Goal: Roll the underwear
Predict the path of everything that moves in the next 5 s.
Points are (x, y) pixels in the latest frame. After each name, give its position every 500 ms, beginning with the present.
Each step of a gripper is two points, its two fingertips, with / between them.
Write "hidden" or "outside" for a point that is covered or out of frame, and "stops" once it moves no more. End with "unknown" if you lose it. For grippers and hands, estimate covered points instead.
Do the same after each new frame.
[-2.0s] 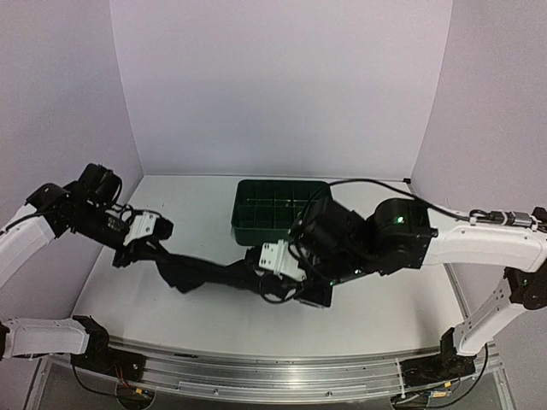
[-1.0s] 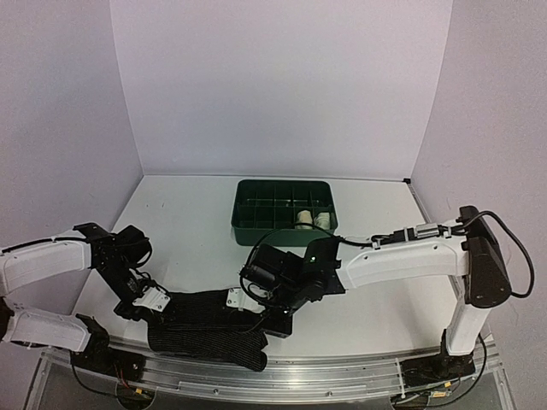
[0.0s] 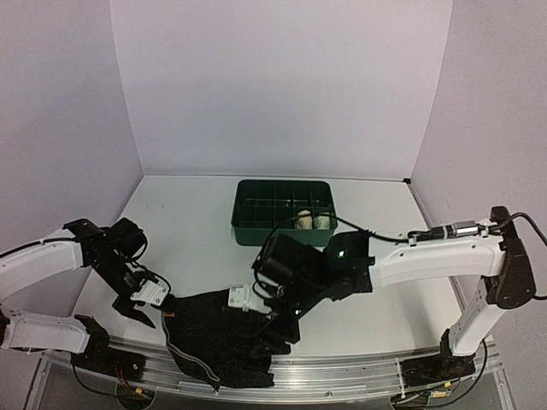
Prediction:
black striped underwear: (217, 338) (217, 338) (217, 336) (229, 307) (234, 294) (234, 295) (234, 295) (236, 301) stops
robot's left gripper: (164, 306)/(154, 325) (166, 283)/(168, 302) (168, 294)/(169, 301) (183, 265)/(183, 266) (185, 245)/(189, 258) (211, 280)/(203, 306) (214, 327)/(196, 348) (193, 343)/(193, 343) (187, 347)/(183, 352) (190, 341)/(179, 353) (188, 340)/(179, 352)
robot's right gripper: (250, 354)/(251, 323) (233, 297)/(245, 280) (244, 291)/(244, 291) (255, 250)/(255, 250) (256, 245)/(262, 237) (252, 258)/(256, 254) (256, 285)/(256, 285) (263, 278)/(263, 278) (260, 276)/(267, 272) (251, 320)/(252, 301) (274, 360)/(270, 347)

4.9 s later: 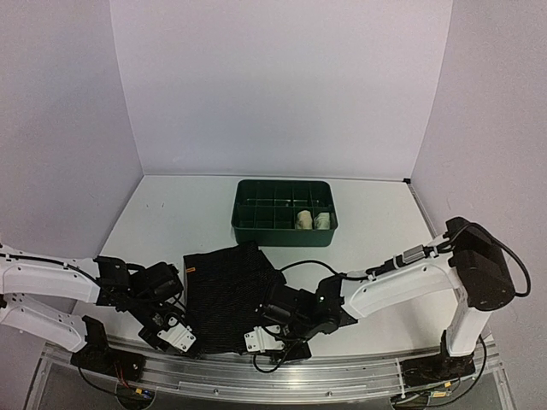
black striped underwear: (236, 302) (236, 303) (236, 302) (240, 302) (244, 302) (247, 298) (248, 294) stops
robot's left gripper: (189, 340)/(179, 352) (192, 340)/(181, 354) (184, 347)/(184, 347) (176, 346)/(175, 347) (191, 280)/(191, 281) (202, 262)/(202, 263) (204, 265)/(204, 266) (196, 253)/(203, 262) (211, 261)/(211, 275) (209, 294)/(200, 315) (207, 297)/(198, 316)
robot's right gripper: (273, 360)/(270, 347) (271, 354)/(271, 353) (273, 344)/(273, 344) (278, 366)/(278, 366) (278, 287)/(278, 287) (284, 267)/(284, 267) (285, 270)/(285, 270) (286, 263)/(295, 252) (292, 280)/(305, 273) (285, 314)/(295, 302) (288, 321)/(297, 307)

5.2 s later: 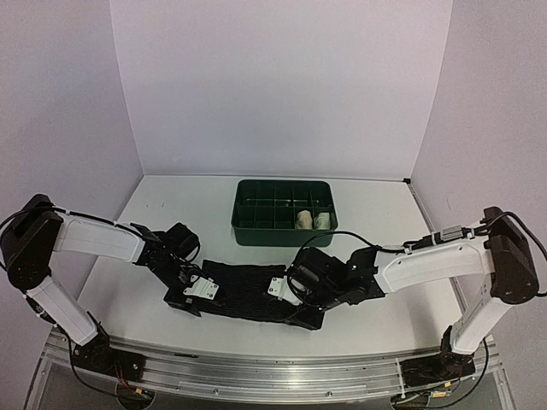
black striped underwear: (246, 292) (246, 292) (244, 292) (242, 297) (241, 316) (252, 315) (254, 313) (255, 311) (255, 311) (253, 307) (249, 296)
robot's left gripper: (207, 296)/(198, 314) (203, 294)/(195, 311) (197, 296)/(196, 299) (194, 301)/(193, 302) (191, 302)/(190, 303) (199, 298)/(199, 299) (206, 294)/(206, 296) (202, 284)/(205, 291) (210, 273)/(209, 281) (210, 288)/(210, 297) (201, 296)/(197, 310)
robot's right gripper: (287, 322)/(292, 305) (290, 332)/(289, 316) (290, 323)/(290, 323) (289, 321)/(289, 321) (296, 331)/(296, 331) (302, 322)/(302, 322) (307, 316)/(307, 316) (305, 301)/(315, 297) (305, 297)/(306, 296) (300, 310)/(300, 310) (281, 270)/(281, 270)

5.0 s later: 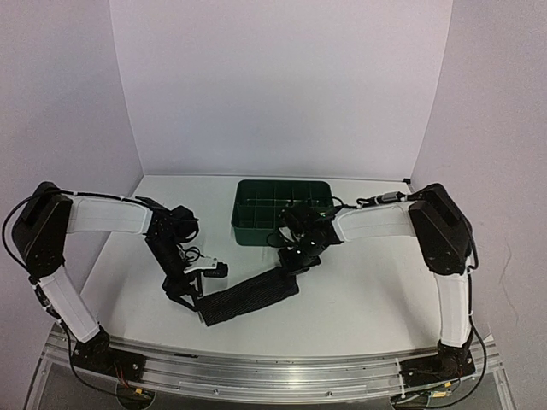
robot's left gripper: (201, 296)/(198, 310) (199, 286)/(197, 294) (206, 293)/(203, 301) (221, 319)/(216, 329) (208, 325)/(201, 336) (213, 316)/(199, 336) (214, 314)/(200, 334) (223, 306)/(206, 332) (244, 298)/(224, 332) (247, 305)/(238, 320) (242, 310)/(240, 313)
robot's right gripper: (285, 273)/(285, 273) (265, 250)/(271, 246) (288, 274)/(288, 274) (272, 276)/(272, 276) (274, 286)/(287, 275) (247, 359)/(246, 329) (241, 351)/(241, 345) (247, 320)/(248, 319) (245, 320)/(246, 320) (246, 321)/(247, 321) (244, 317)/(250, 318)

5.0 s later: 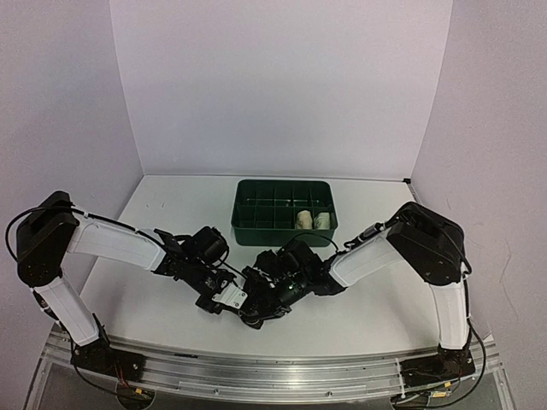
robot's left gripper: (242, 310)/(240, 313) (236, 327)/(235, 329) (235, 320)/(235, 321) (241, 320)/(241, 321) (242, 322)/(242, 322) (230, 280)/(226, 291) (245, 297)/(230, 323) (250, 309)/(245, 317) (244, 317)/(243, 320) (239, 315)/(238, 316) (239, 315)/(238, 317)
robot's right gripper: (244, 318)/(249, 319) (255, 301)/(263, 300) (259, 323)/(267, 309) (245, 337)/(245, 316) (248, 326)/(249, 320) (253, 320)/(254, 319) (252, 318)/(252, 318) (253, 316)/(253, 316) (262, 304)/(270, 299) (253, 328)/(258, 304) (248, 323)/(249, 308)

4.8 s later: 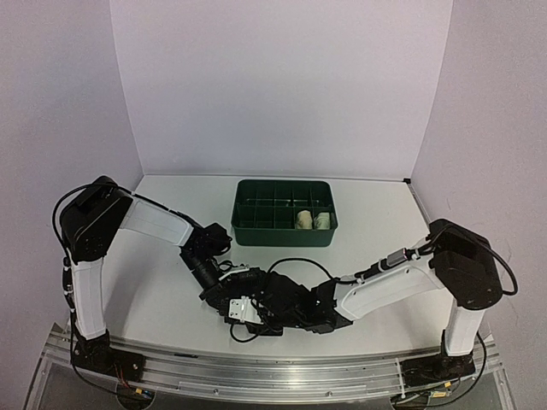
black striped underwear: (248, 298) (248, 298) (245, 299) (239, 300) (238, 300) (238, 299) (237, 299) (235, 298) (234, 298) (235, 296) (237, 294)
robot's left gripper: (239, 315)/(238, 317) (238, 308)/(233, 318) (225, 298)/(212, 322) (237, 297)/(225, 324) (238, 304)/(230, 323) (239, 303)/(233, 318) (235, 308)/(235, 310) (232, 307)/(231, 309) (232, 307)/(231, 309) (229, 314)/(228, 316) (230, 309)/(229, 310)
robot's right gripper: (246, 322)/(248, 301) (247, 320)/(247, 319) (250, 320)/(251, 320) (242, 319)/(243, 318) (241, 314)/(242, 313) (242, 313)/(242, 313) (243, 311)/(248, 299) (241, 281)/(250, 270) (232, 286)/(244, 276) (244, 284)/(244, 284) (248, 280)/(248, 279)

